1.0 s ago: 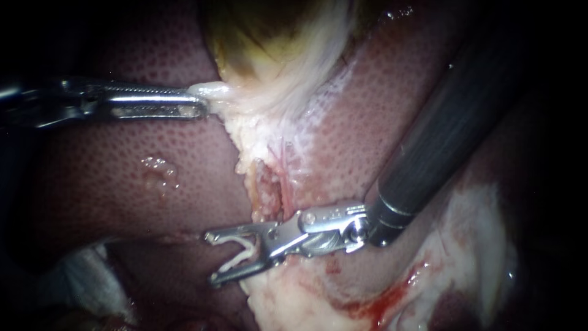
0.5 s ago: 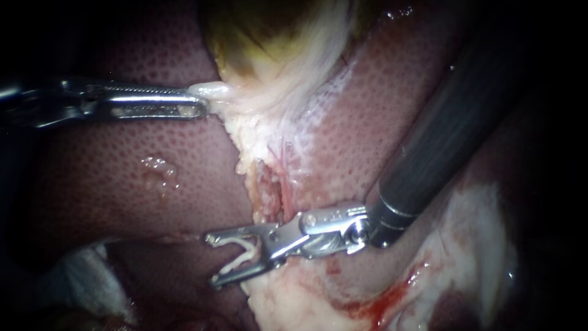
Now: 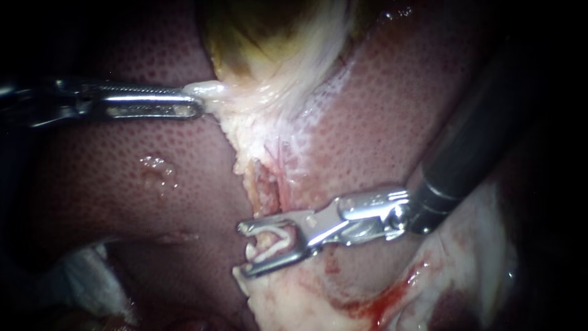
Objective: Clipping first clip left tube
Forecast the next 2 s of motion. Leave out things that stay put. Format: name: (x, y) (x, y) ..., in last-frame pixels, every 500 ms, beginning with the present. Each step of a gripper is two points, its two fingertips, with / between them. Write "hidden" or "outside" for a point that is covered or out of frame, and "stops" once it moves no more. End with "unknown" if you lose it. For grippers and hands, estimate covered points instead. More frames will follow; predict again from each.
white surgical clip: (268, 243) (302, 217) (276, 233) (257, 243) (247, 247)
right gripper: (240, 227)/(244, 273) (275, 203)/(278, 247) (247, 218)/(252, 263) (228, 227)/(232, 271) (220, 241)/(221, 258)

